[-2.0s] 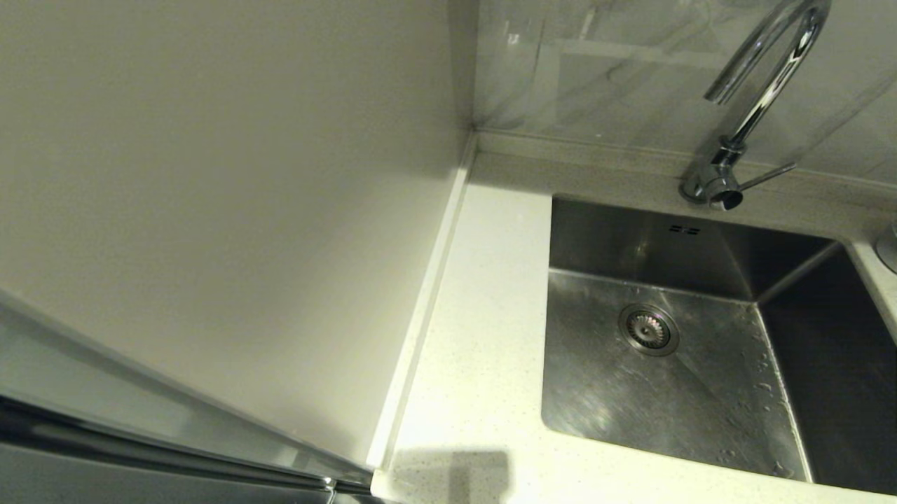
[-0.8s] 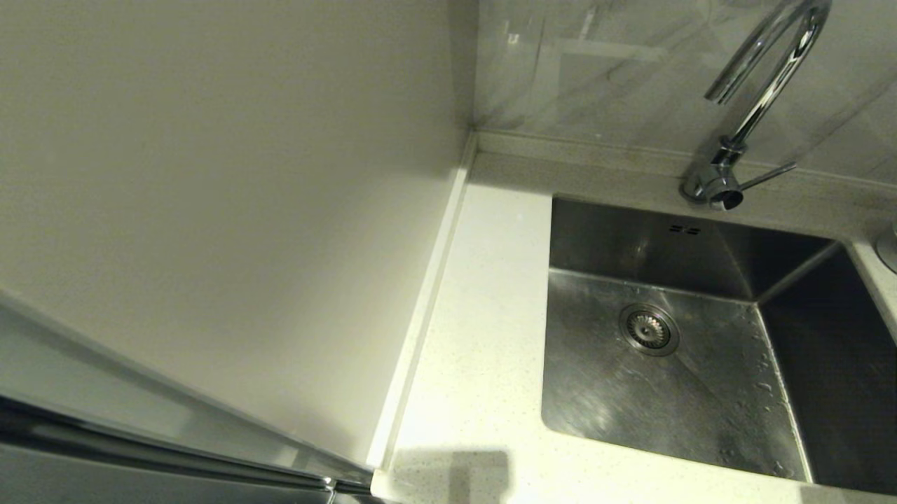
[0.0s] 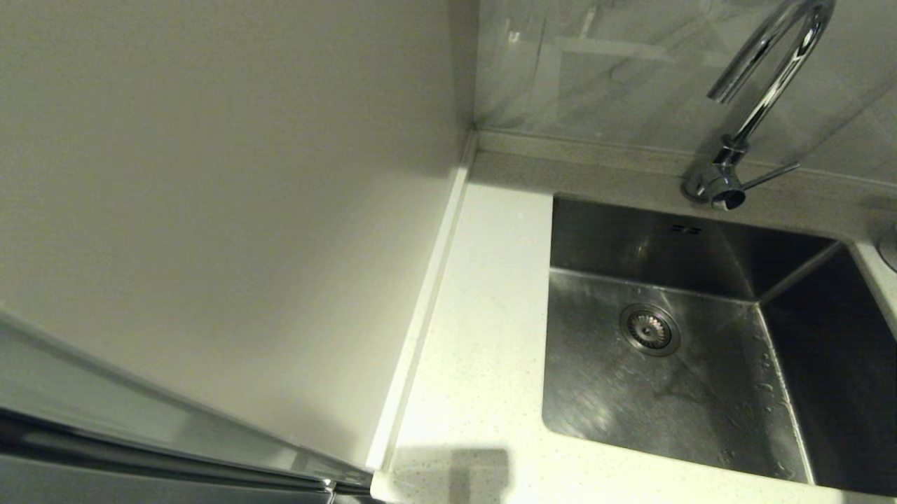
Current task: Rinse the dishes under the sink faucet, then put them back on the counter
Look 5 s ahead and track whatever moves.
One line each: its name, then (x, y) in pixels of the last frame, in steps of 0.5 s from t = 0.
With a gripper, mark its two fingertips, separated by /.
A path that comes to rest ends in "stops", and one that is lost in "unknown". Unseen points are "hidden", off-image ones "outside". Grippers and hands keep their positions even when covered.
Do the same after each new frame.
robot's right gripper: outside outside outside outside outside outside (879, 247)/outside (878, 246)/outside (894, 249)/outside outside outside

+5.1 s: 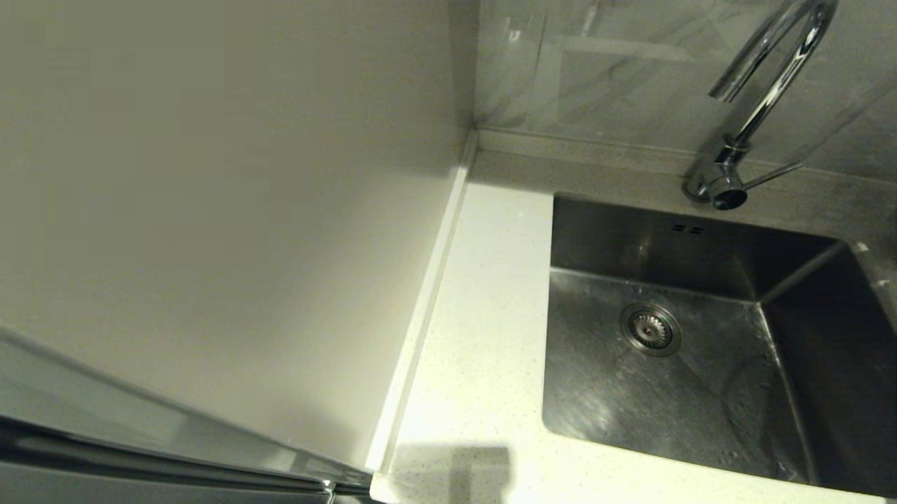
light blue bowl: (896, 245) (861, 269) (827, 292) (788, 312) (752, 328) (739, 332) (731, 339) (726, 344) stops
robot's right gripper: outside (885, 230)/(886, 230) (805, 285)/(807, 285) (755, 310)/(757, 309) (719, 327)/(721, 327) (710, 327)/(711, 326) (698, 332)/(722, 324) (695, 327)/(736, 313) (725, 319)/(781, 300) (818, 286)/(891, 265) outside

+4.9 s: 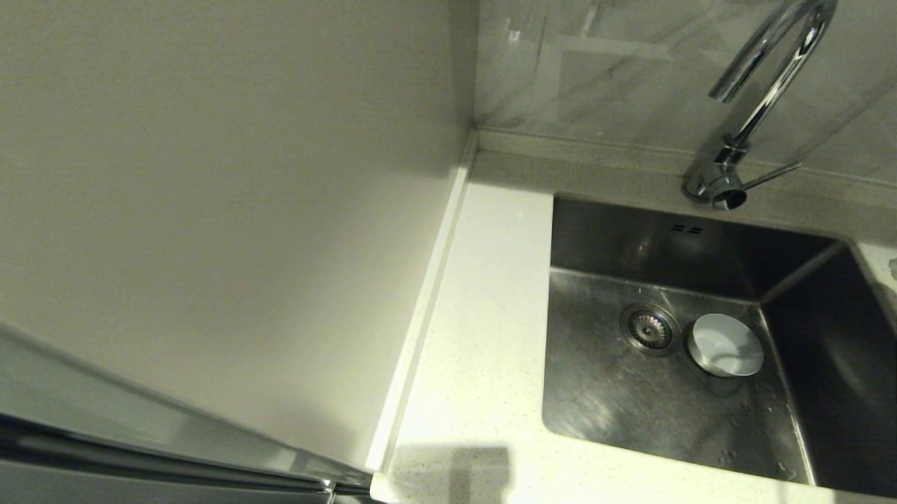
white bowl: hidden hidden hidden hidden hidden hidden hidden hidden hidden (868, 334) (788, 326)
robot's right gripper: (895, 266)/outside outside outside outside outside outside outside outside (895, 323)/(896, 323) (831, 335)/(833, 334) (747, 341)/(748, 341)

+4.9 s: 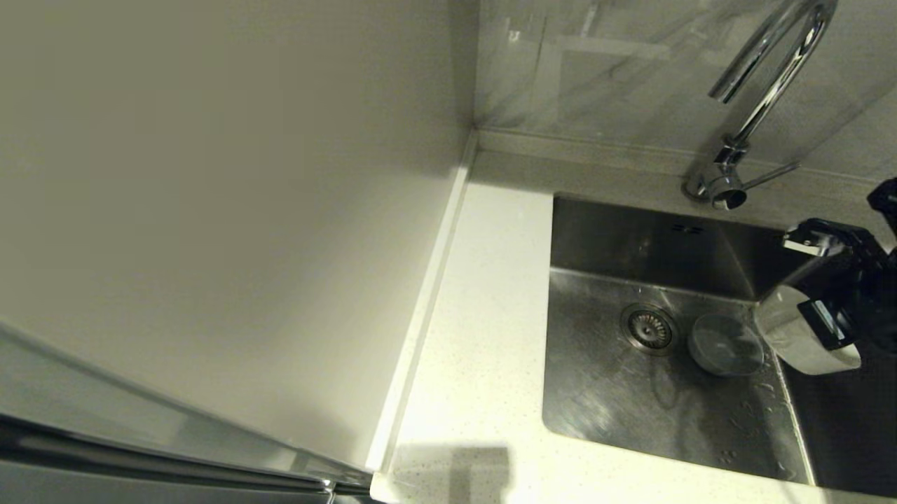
white bowl: (809, 330) (730, 312) (682, 328) (669, 341) (662, 347) stops
robot's right gripper: (771, 336)/(772, 336) (695, 325)/(696, 324) (654, 339)/(655, 338) (642, 353)/(644, 352) (635, 357)/(636, 356) (629, 362)/(639, 354) (626, 366)/(655, 345) (674, 354)/(718, 327) (766, 354)/(832, 330) (842, 323)/outside outside

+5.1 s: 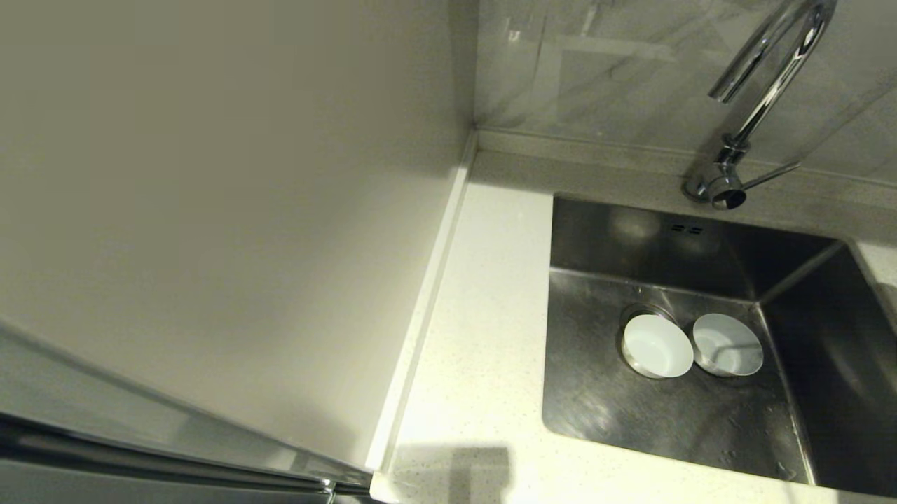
pink bowl: hidden hidden hidden hidden hidden (835, 378) (758, 343) (707, 331) (658, 338) (629, 344) (622, 349)
robot's right gripper: outside outside outside outside outside (786, 365)/(788, 365) (714, 331)/(716, 331) (647, 339)/(649, 338) (607, 347)/(608, 346) (591, 351)/(592, 350) (585, 354)/(586, 353)

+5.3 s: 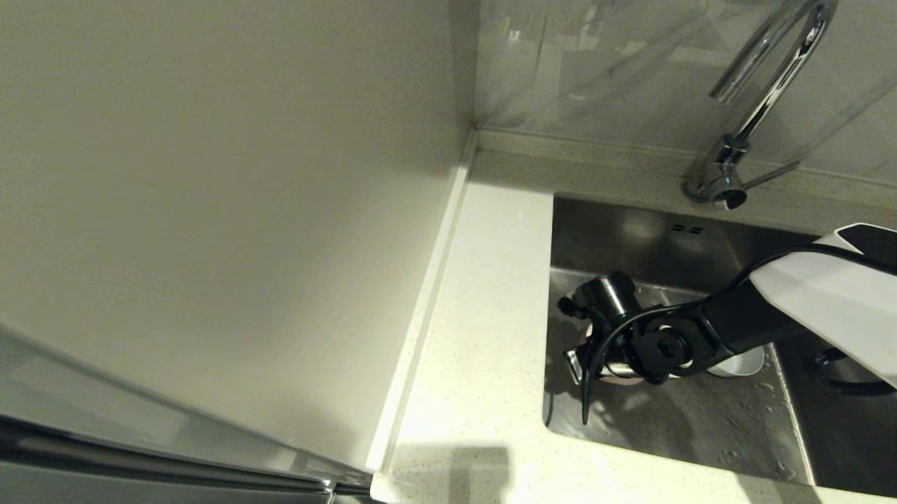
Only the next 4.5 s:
pink bowl: (619, 351) (612, 355) (604, 360) stops
robot's right gripper: (583, 358)/(584, 357) (572, 362)/(595, 354) (580, 359)/(622, 344) (627, 359)/(686, 349) (712, 383)/(765, 383) (796, 340)/(798, 341) (810, 206)/(812, 207) (805, 143)/(807, 144) (795, 135)/(796, 135) (788, 166)/(790, 167)

